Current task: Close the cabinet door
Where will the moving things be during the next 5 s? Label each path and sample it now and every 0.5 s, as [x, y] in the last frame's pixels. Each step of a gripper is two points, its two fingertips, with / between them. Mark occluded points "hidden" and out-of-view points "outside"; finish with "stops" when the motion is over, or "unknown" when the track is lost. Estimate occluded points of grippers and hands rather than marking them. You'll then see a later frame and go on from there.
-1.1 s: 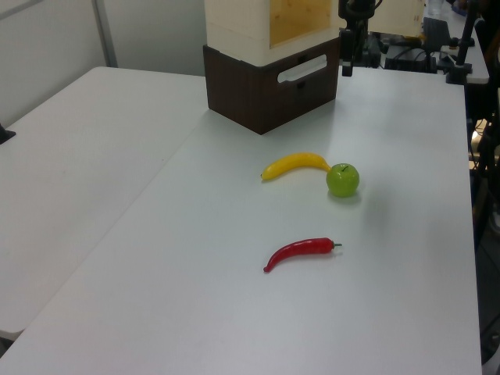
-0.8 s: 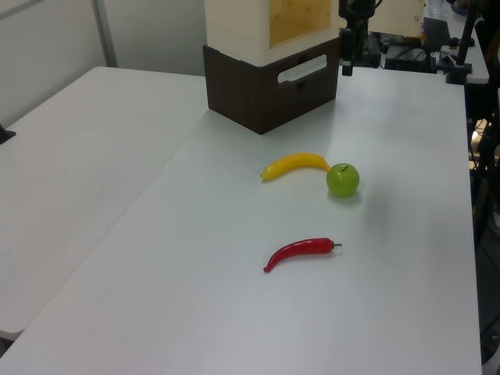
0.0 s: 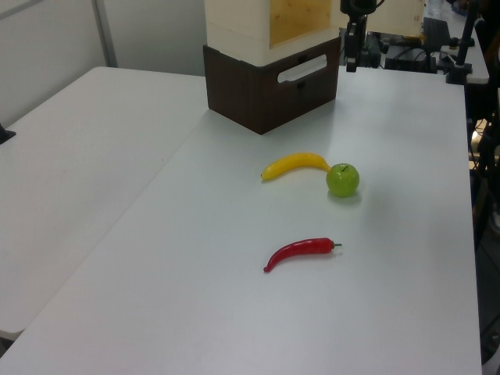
light wooden cabinet door: [377, 15] [377, 15] [377, 15] [377, 15] [377, 15] [377, 15] [375, 16] [343, 20] [311, 20] [300, 18] [300, 18]
gripper: [355, 66]/[352, 73] [355, 60]/[355, 61] [364, 15]/[364, 15] outside outside outside outside outside outside outside [322, 28]/[322, 28]

